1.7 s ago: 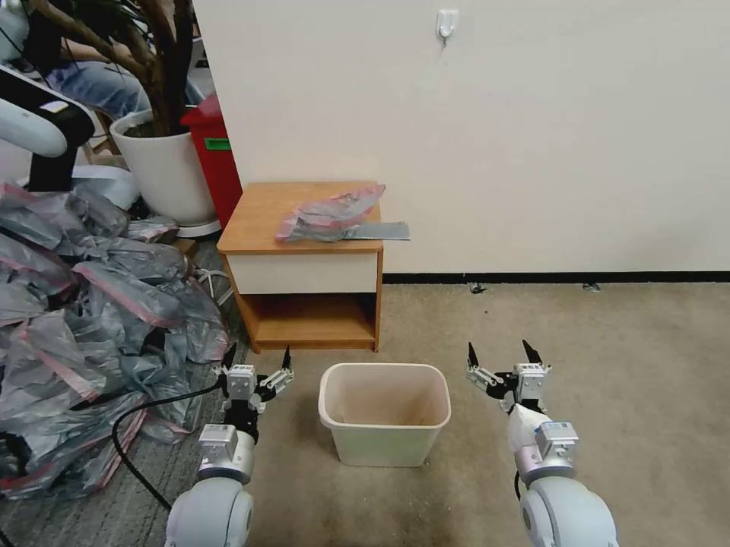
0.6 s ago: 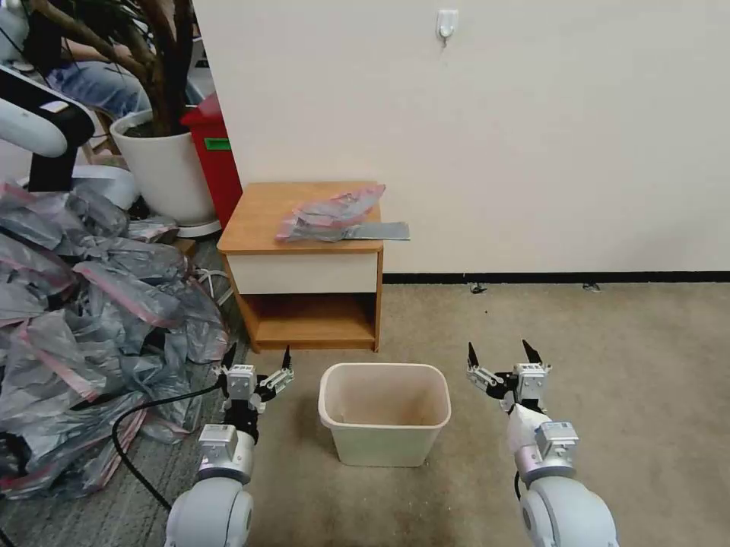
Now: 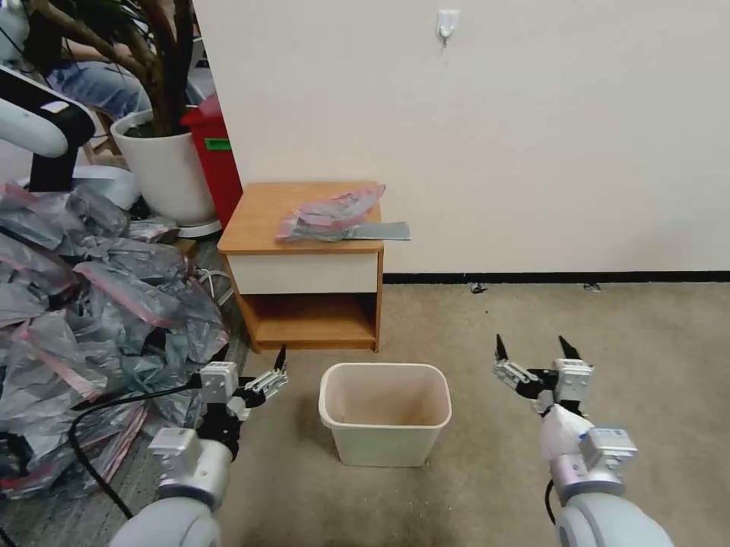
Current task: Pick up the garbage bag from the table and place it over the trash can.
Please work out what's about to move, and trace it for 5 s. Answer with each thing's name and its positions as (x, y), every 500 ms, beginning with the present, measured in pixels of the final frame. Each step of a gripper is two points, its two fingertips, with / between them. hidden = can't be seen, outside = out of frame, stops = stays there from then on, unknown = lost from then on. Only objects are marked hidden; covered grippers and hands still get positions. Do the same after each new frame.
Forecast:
gray garbage bag with pink trim: (338, 218) (338, 218) (338, 218) (338, 218) (338, 218) (338, 218) (337, 219) (337, 222) (337, 225) (333, 264) (329, 312)
robot's left gripper: (229, 348)/(285, 349) (230, 349)/(284, 351) (212, 352)/(267, 353) (183, 366)/(241, 361) (167, 377)/(226, 368) (165, 382)/(225, 372) (161, 385)/(222, 374) (161, 388)/(222, 377) (163, 389)/(223, 379) (171, 388)/(230, 378) (174, 387)/(233, 377)
robot's right gripper: (565, 338)/(503, 336) (589, 335)/(525, 323) (495, 314)/(466, 286) (418, 272)/(412, 233) (406, 255)/(397, 218) (404, 247)/(395, 213) (402, 239)/(396, 222) (401, 231)/(399, 227) (397, 241)/(396, 237) (400, 268)/(400, 268) (375, 350)/(375, 350)

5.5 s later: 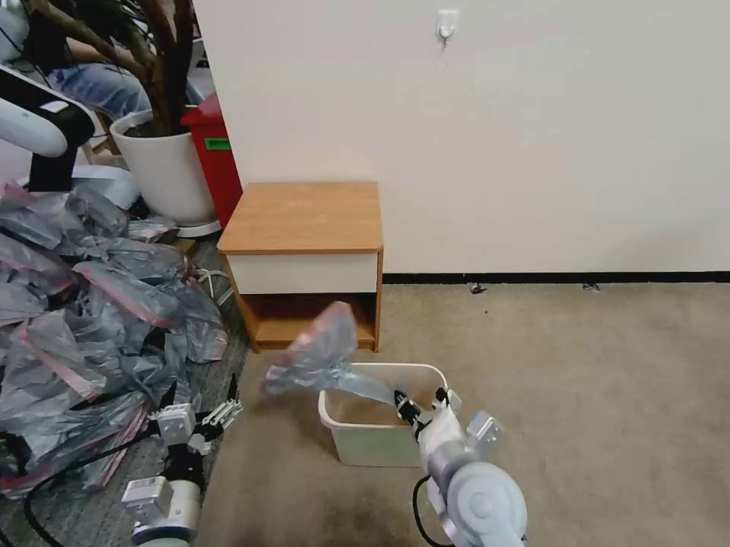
gray garbage bag with pink trim: (325, 360) (324, 381) (323, 402) (327, 384) (337, 384) (339, 384) (337, 383) (336, 385) (336, 387) stops
robot's left gripper: (177, 386)/(235, 377) (176, 383)/(233, 375) (179, 384)/(237, 376) (181, 388)/(238, 379) (185, 376)/(244, 370) (284, 366)/(328, 364) (290, 389)/(335, 380) (295, 393)/(333, 388) (297, 398)/(328, 394) (299, 398)/(331, 396) (301, 392)/(333, 392)
robot's right gripper: (397, 394)/(397, 394) (393, 401)/(393, 401) (400, 395)/(387, 390) (418, 391)/(384, 378) (444, 386)/(404, 369) (462, 384)/(423, 365) (465, 394)/(426, 374) (464, 397)/(427, 378) (462, 397)/(429, 380) (463, 396)/(435, 381) (466, 393)/(441, 379)

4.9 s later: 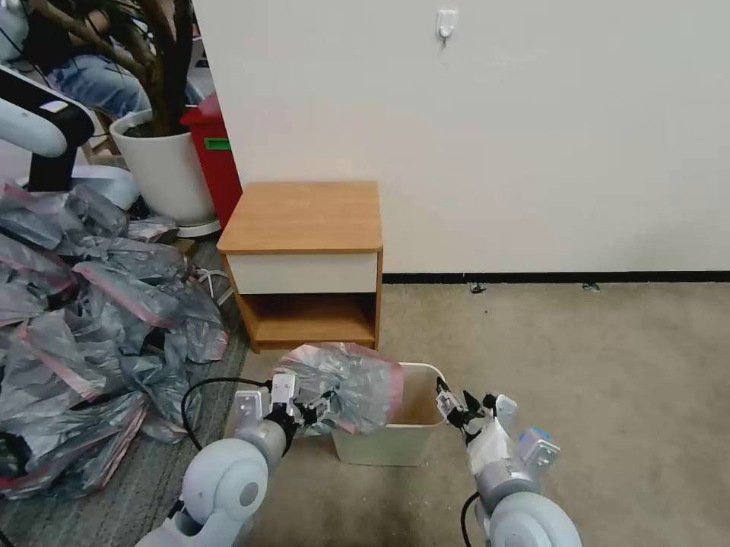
robot's left gripper: (298, 395)/(330, 394) (304, 395)/(335, 395) (312, 399)/(339, 398) (323, 399)/(341, 398) (322, 402)/(344, 400) (331, 401)/(333, 401) (327, 383)/(329, 383) (322, 375)/(324, 375) (328, 380)/(330, 380) stops
robot's right gripper: (465, 394)/(439, 380) (469, 393)/(446, 380) (471, 395)/(448, 382) (474, 396)/(452, 384) (475, 396)/(454, 384) (478, 393)/(457, 381) (464, 358)/(426, 354) (396, 395)/(354, 406) (391, 389)/(352, 398) (390, 392)/(358, 399) (379, 392)/(368, 394)

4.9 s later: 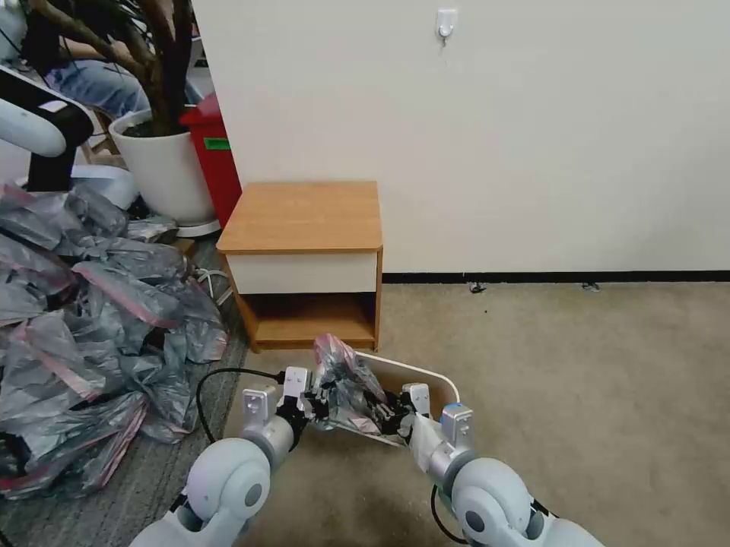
gray garbage bag with pink trim: (347, 389) (349, 391) (358, 395) (367, 392) (376, 390) (376, 384) (374, 381) (371, 376) (370, 369) (370, 361) (370, 353)
beige trash can: (384, 401) (384, 403) (384, 407) (382, 405) (382, 405) (384, 402) (377, 395) (371, 386) (370, 377) (371, 370) (372, 363)
robot's left gripper: (330, 381)/(332, 381) (331, 384)/(333, 385) (330, 388)/(332, 388) (326, 388)/(328, 388) (326, 385)/(327, 385) (333, 377)/(335, 377) (324, 370)/(325, 370) (321, 365)/(322, 366) (321, 359)/(322, 359) (317, 351)/(318, 351) (318, 353)/(320, 352)
robot's right gripper: (381, 392)/(367, 395) (377, 390)/(377, 390) (391, 379)/(391, 379) (408, 366)/(407, 366) (437, 367)/(437, 367) (464, 374)/(454, 375) (461, 376)/(456, 376) (463, 385)/(461, 385) (460, 389)/(458, 389) (466, 347)/(448, 338) (413, 384)/(385, 365)

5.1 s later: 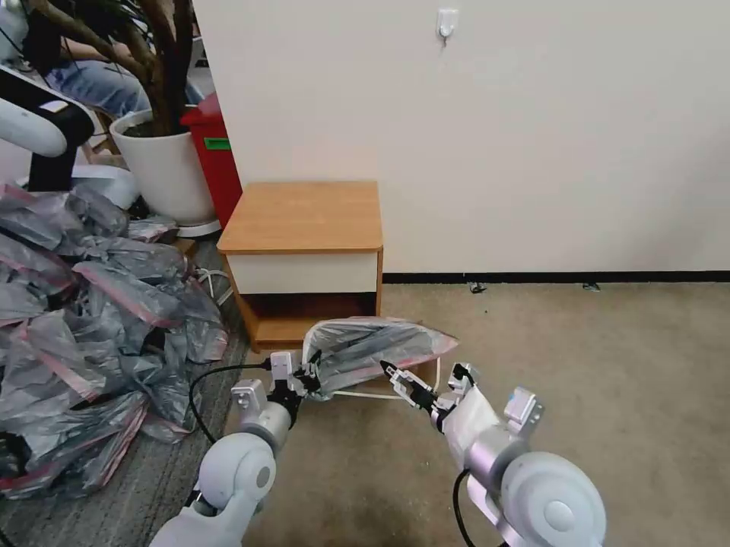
gray garbage bag with pink trim: (370, 351) (375, 353) (381, 356) (382, 354) (384, 354) (387, 356) (386, 355) (385, 354) (383, 352) (379, 345) (374, 341)
beige trash can: (372, 361) (376, 362) (381, 364) (383, 362) (385, 362) (387, 364) (386, 363) (385, 362) (383, 359) (375, 349) (369, 343)
robot's left gripper: (319, 352)/(320, 352) (325, 356)/(326, 356) (328, 355)/(329, 355) (327, 353)/(328, 353) (333, 355)/(334, 355) (335, 357)/(336, 357) (334, 357)/(336, 356) (333, 354)/(334, 354) (330, 352)/(331, 352) (320, 347)/(321, 346) (312, 343)/(314, 342)
robot's right gripper: (411, 383)/(383, 364) (407, 374)/(387, 359) (401, 365)/(396, 361) (404, 362)/(403, 361) (403, 360)/(399, 357) (408, 364)/(390, 348) (408, 364)/(392, 351) (402, 357)/(401, 356) (407, 355)/(407, 355) (414, 357)/(414, 357) (418, 359)/(418, 359)

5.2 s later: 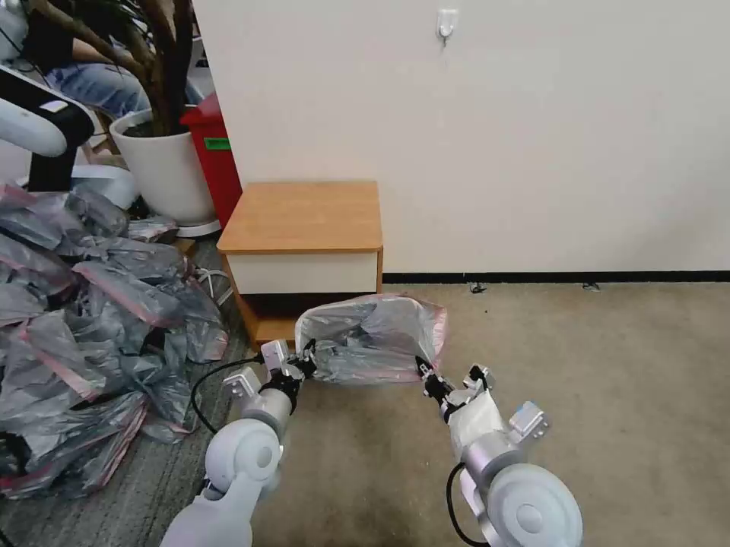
gray garbage bag with pink trim: (372, 340) (366, 338) (368, 341) (370, 343) (366, 349) (348, 348) (341, 354) (334, 358) stops
beige trash can: (366, 341) (360, 340) (364, 342) (364, 343) (363, 348) (343, 348) (338, 355) (331, 360) stops
robot's left gripper: (313, 341)/(314, 341) (307, 343)/(308, 342) (308, 346)/(309, 346) (311, 351)/(312, 351) (311, 357)/(313, 356) (292, 348)/(293, 348) (283, 344)/(284, 344) (284, 343)/(285, 343) (278, 339)/(279, 339) (279, 341)/(280, 341) (283, 348)/(284, 348)
robot's right gripper: (418, 360)/(418, 360) (420, 361)/(420, 361) (427, 362)/(427, 361) (433, 366)/(426, 360) (437, 368)/(433, 366) (453, 369)/(429, 363) (432, 358)/(405, 364) (423, 358)/(402, 371) (409, 366)/(400, 374) (407, 371)/(405, 372) (403, 369)/(402, 370)

